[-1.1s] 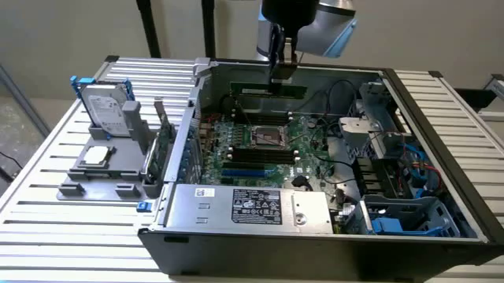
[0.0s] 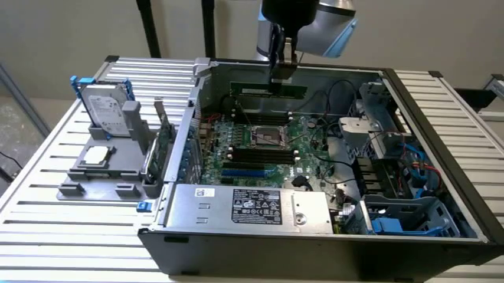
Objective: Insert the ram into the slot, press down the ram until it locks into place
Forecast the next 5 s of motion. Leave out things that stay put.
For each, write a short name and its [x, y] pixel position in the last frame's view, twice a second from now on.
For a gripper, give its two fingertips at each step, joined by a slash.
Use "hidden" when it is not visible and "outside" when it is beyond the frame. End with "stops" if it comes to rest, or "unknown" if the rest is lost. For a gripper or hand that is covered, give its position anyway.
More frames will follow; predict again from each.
green RAM stick: [268, 90] [268, 95] [269, 99] [269, 103] [269, 107] [270, 112] [270, 116] [270, 119] [270, 123] [269, 128] [269, 132]
gripper: [274, 88]/[274, 89] [274, 92]/[274, 93] [274, 96]/[274, 97] [274, 100]/[275, 101] [275, 105]/[275, 106] [275, 109]/[276, 110] [276, 114]/[276, 115] [275, 118]/[276, 119] [275, 122]/[275, 123] [274, 126]/[274, 127] [274, 130]/[274, 131]

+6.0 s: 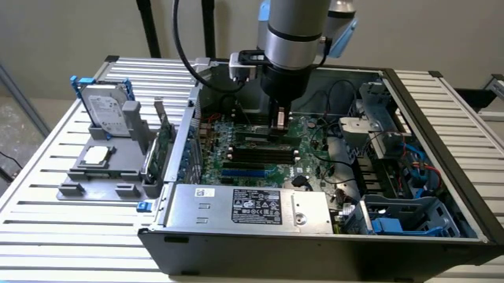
green RAM stick: [267, 140] [266, 143] [265, 145] [265, 148] [264, 150] [264, 151] stops
gripper: [272, 137]/[272, 138] [270, 140]/[270, 141] [270, 143]/[270, 144] [270, 145]/[270, 146] [269, 147]/[269, 148] [269, 147]/[269, 148] stops

